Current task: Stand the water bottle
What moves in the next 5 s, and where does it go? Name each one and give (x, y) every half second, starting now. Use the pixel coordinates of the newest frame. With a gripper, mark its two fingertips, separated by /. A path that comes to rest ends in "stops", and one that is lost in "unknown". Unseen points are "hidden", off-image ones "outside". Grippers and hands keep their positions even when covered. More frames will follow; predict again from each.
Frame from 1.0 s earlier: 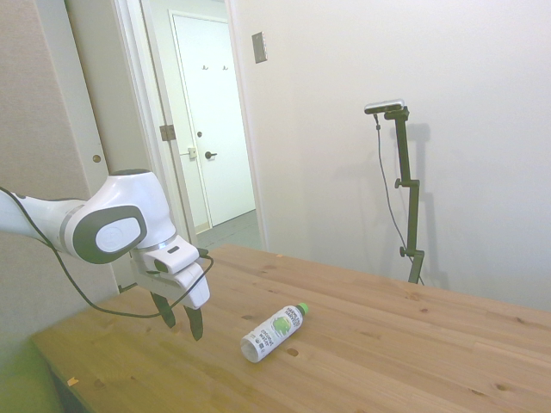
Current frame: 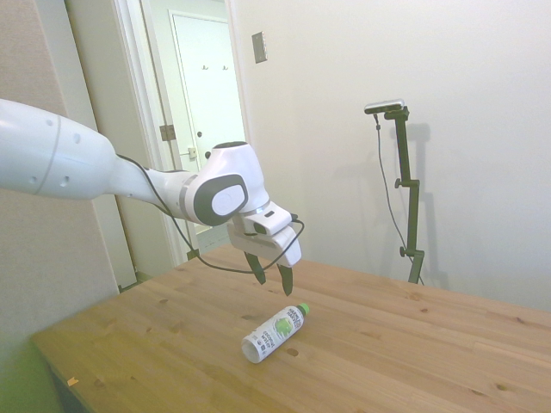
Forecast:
white bottle with green cap: (275, 333) (275, 333) (274, 332) (274, 332) (269, 316) (265, 299) (264, 285) (277, 280) (288, 277) (288, 284) (287, 289)
gripper: (285, 290)/(262, 280) (306, 302)/(285, 291) (314, 319)/(293, 307) (315, 321)/(294, 309) (309, 318)/(299, 312) (303, 298)/(296, 295) (280, 250)/(274, 249) (285, 247)/(279, 246) (292, 244)/(287, 242) (295, 252)/(290, 251) (285, 257)/(280, 255)

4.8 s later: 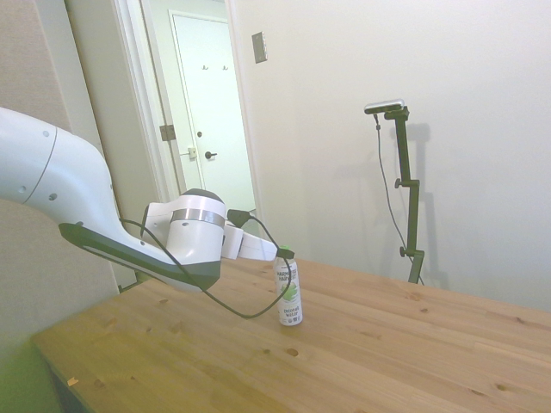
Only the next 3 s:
gripper: (288, 254)/(283, 253) (286, 259)/(281, 257) (287, 265)/(279, 262) (283, 248)/(266, 241) (259, 252)/(240, 243) (234, 263)/(211, 256) (224, 282)/(196, 272)

